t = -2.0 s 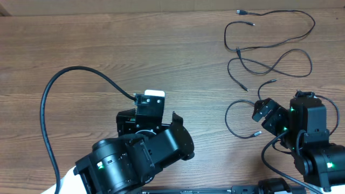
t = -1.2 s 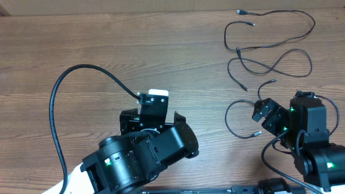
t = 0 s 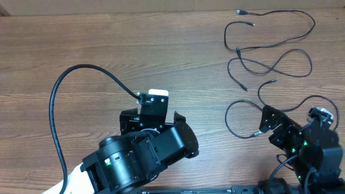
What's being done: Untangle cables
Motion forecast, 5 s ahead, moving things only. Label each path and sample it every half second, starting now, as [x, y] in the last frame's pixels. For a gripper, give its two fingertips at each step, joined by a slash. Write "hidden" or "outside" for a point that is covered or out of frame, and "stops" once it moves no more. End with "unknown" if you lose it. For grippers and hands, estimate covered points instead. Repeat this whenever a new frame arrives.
robot's right gripper: [266, 109]/[290, 124] [253, 101]/[275, 107] [247, 105]/[270, 105] [246, 108]/[272, 105] [247, 107]/[273, 102] [244, 108]/[271, 104] [244, 110]/[272, 107] [247, 109]/[277, 107] stops

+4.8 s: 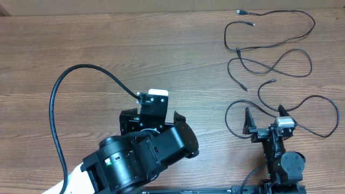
robot's left gripper: [137, 111]/[174, 114] [137, 111]/[174, 114] [137, 111]/[174, 114] [141, 118]/[177, 123] [128, 102]/[162, 101] [124, 101]/[155, 106] [111, 106]/[141, 115] [108, 115]/[138, 123] [102, 121]/[132, 126] [98, 122]/[127, 124] [96, 118]/[126, 121]

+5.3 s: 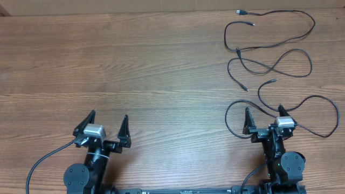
robot's left gripper: [94, 111]/[125, 115] [94, 106]/[124, 110] [94, 114]/[122, 113] [90, 114]/[119, 113] [89, 115]/[118, 113] stops

